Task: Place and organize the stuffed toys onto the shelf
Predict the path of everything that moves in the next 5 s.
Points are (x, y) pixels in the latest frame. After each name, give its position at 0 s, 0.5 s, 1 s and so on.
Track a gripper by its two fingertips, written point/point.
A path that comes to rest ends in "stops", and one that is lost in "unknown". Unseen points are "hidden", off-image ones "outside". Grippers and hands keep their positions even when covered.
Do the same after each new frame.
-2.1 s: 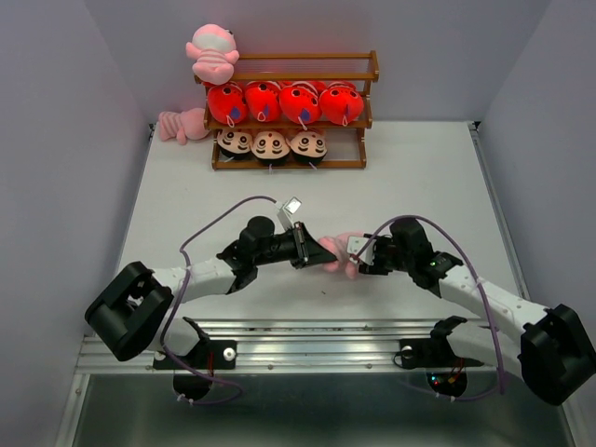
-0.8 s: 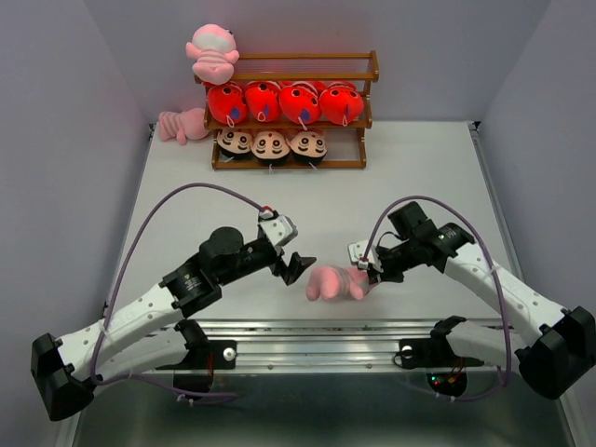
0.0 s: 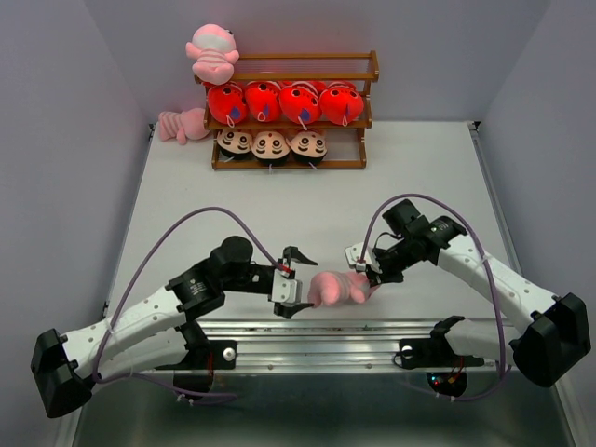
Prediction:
pink striped frog plush: (344, 288) (346, 284) (330, 267) (293, 221) (289, 141) (281, 86) (269, 51) stops
robot's left gripper: (318, 266)/(314, 303) (330, 270)/(329, 294) (329, 279)/(329, 279) (274, 222)/(274, 222) (277, 156)/(277, 156) (264, 90)/(264, 90) (262, 68)/(262, 68) (267, 70)/(267, 70) (264, 74)/(264, 74) (262, 75)/(262, 74) (262, 80)/(263, 67)
robot's right gripper: (367, 285)/(366, 284) (365, 283)/(365, 282) (363, 287)/(360, 252) (368, 233)/(392, 210) (365, 239)/(387, 216) (365, 254)/(381, 226) (365, 258)/(379, 228) stops

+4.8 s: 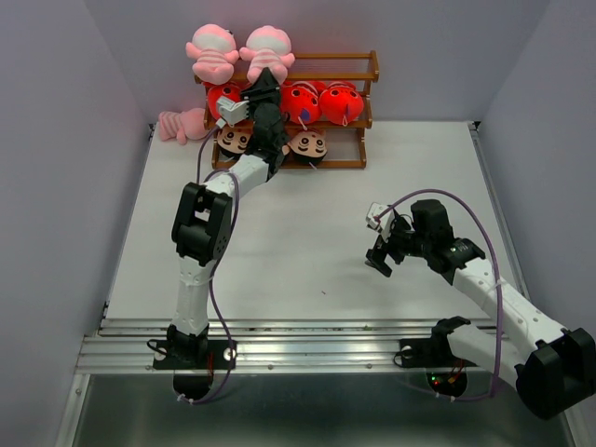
pink striped frog plush: (184, 125) (184, 125) (184, 125) (184, 125) (184, 125) (184, 125) (184, 125) (184, 125) (182, 130) (179, 135) (182, 144)
robot's left gripper: (263, 78)/(263, 69) (262, 88)/(263, 71) (260, 91)/(262, 71) (261, 95)/(263, 75) (255, 112)/(265, 97) (188, 152)/(202, 136) (186, 159)/(192, 136) (187, 146)/(189, 123) (191, 137)/(192, 121) (194, 129)/(194, 129) (181, 148)/(181, 148)

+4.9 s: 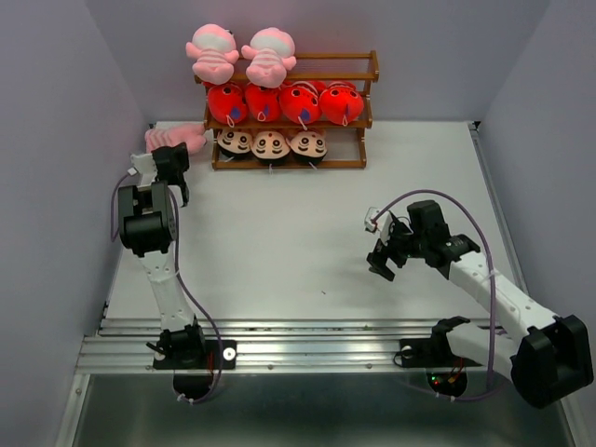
pink striped frog plush: (177, 140) (200, 163) (237, 195) (320, 247) (349, 249) (348, 248) (352, 254) (342, 239) (334, 229) stops
robot's left gripper: (184, 145)/(184, 145) (174, 166)/(174, 166) (246, 206)/(246, 206) (318, 258)/(318, 258) (350, 255)/(350, 255) (353, 254)/(353, 254) (331, 255)/(337, 242) (283, 214)/(303, 227) (276, 232)/(298, 252) (299, 232)/(317, 254) (293, 225)/(307, 249)
robot's right gripper: (369, 268)/(380, 240) (369, 267)/(380, 237) (366, 282)/(368, 246) (364, 275)/(363, 238) (363, 280)/(363, 245) (364, 260)/(364, 254) (362, 261)/(363, 259) (353, 242)/(354, 239) (349, 222)/(349, 220) (350, 230)/(350, 228) (352, 228)/(352, 227)

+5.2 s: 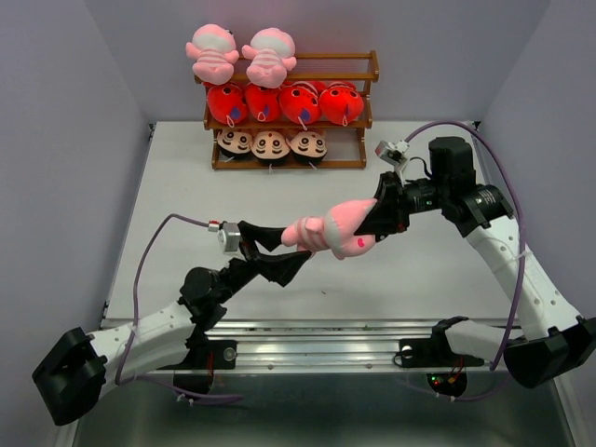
robot's left gripper: (295, 228)/(309, 250) (305, 233)/(317, 252) (305, 238)/(315, 253) (305, 238)/(316, 254) (315, 245)/(320, 251) (300, 230)/(308, 245) (305, 230)/(317, 248) (296, 216)/(310, 241) (299, 218)/(314, 242) (302, 222)/(316, 244) (301, 230)/(313, 251)

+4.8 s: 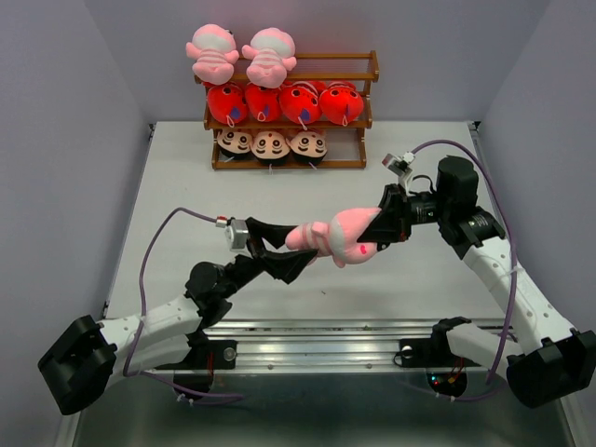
pink striped frog plush: (338, 237) (339, 237) (340, 237) (334, 236) (299, 210) (304, 155) (335, 91) (339, 61) (329, 45) (326, 54) (325, 56)
robot's left gripper: (303, 226)/(316, 248) (304, 231)/(314, 251) (316, 240)/(322, 249) (317, 240)/(320, 244) (280, 231)/(283, 232) (295, 187)/(298, 186) (334, 121)/(337, 118) (339, 92)/(341, 88) (330, 72)/(332, 68) (328, 82)/(329, 78) (327, 85)/(333, 69)
robot's right gripper: (355, 236)/(355, 235) (356, 235)/(355, 234) (356, 235)/(355, 234) (358, 239)/(356, 227) (363, 223)/(382, 201) (367, 239)/(389, 222) (368, 238)/(390, 221) (369, 237)/(391, 219) stops

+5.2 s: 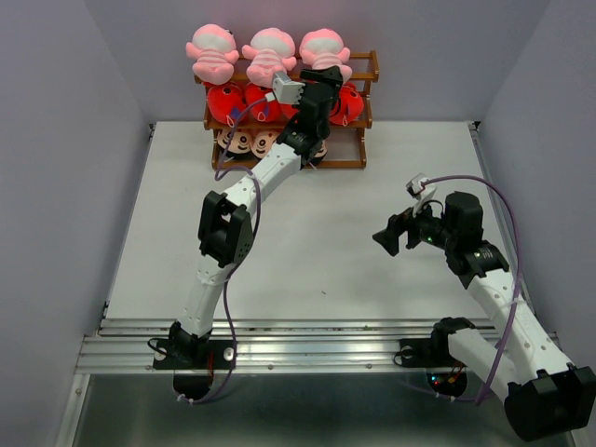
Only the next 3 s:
robot's left gripper: (327, 85)/(334, 67) (327, 90)/(337, 65) (323, 91)/(335, 66) (307, 125)/(327, 107) (217, 167)/(253, 173) (210, 199)/(245, 207) (212, 199)/(247, 208)
robot's right gripper: (373, 234)/(395, 217) (374, 235)/(397, 218) (375, 235)/(398, 218) (376, 235)/(399, 217) (386, 225)/(413, 212) (407, 207)/(439, 205) (413, 204)/(445, 205)

